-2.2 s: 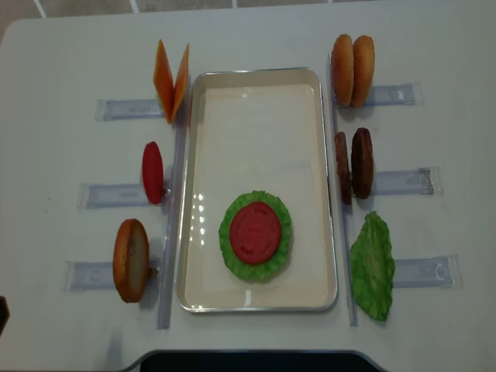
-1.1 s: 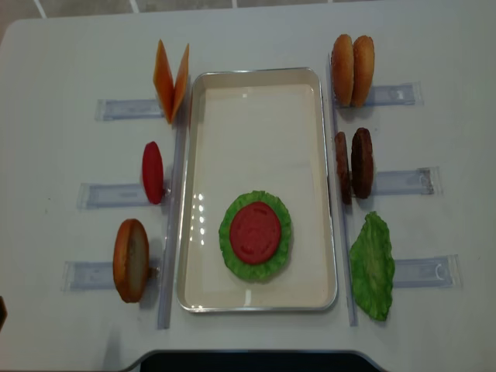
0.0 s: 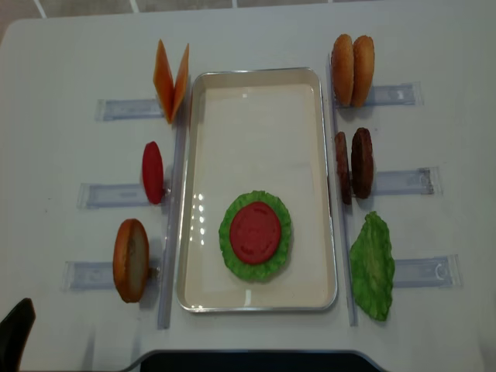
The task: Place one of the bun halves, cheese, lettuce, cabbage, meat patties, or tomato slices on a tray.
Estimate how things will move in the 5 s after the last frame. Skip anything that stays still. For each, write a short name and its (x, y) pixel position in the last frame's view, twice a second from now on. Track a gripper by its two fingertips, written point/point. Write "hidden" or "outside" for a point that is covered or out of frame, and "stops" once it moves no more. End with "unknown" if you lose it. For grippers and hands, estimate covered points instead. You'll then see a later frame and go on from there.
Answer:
right gripper: outside outside outside outside (426, 72)/(475, 72) (371, 110)/(416, 108) (336, 133)/(380, 130) (323, 139)/(366, 136) (315, 152)/(358, 148) (316, 166)/(357, 160) (335, 166)/(357, 162)

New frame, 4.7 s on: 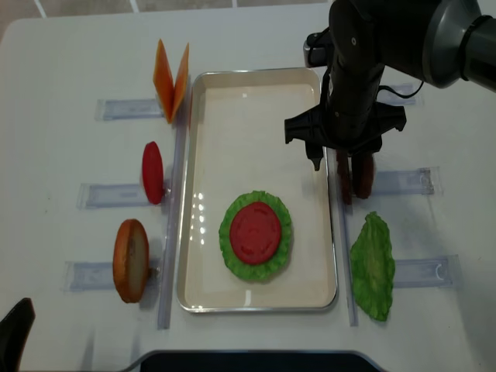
brown meat patty: (343, 167) (350, 168) (352, 169) (355, 156) (352, 138) (312, 146) (248, 182) (232, 183) (238, 196) (246, 210) (247, 212)
right gripper: (317, 170)/(357, 163) (344, 164)/(357, 161) (347, 165)/(358, 162) (349, 151)/(359, 149) (347, 130)/(356, 130) (308, 137)/(316, 137) (246, 175)/(252, 173) (233, 176)/(238, 172) (241, 189)/(245, 185) (248, 203)/(252, 200) (249, 205)/(253, 201)

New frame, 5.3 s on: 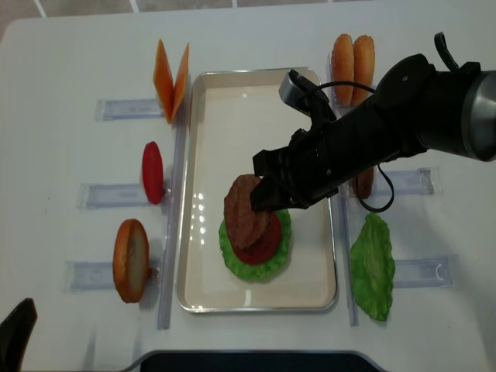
brown meat patty: (247, 212) (249, 225) (249, 225) (252, 228) stops
right gripper: (250, 206)/(253, 202) (251, 218)/(254, 214) (258, 219)/(253, 213) (275, 215)/(251, 207) (295, 193)/(261, 187) (320, 153)/(282, 149) (381, 117)/(339, 115) (475, 97)/(430, 92) outside outside outside

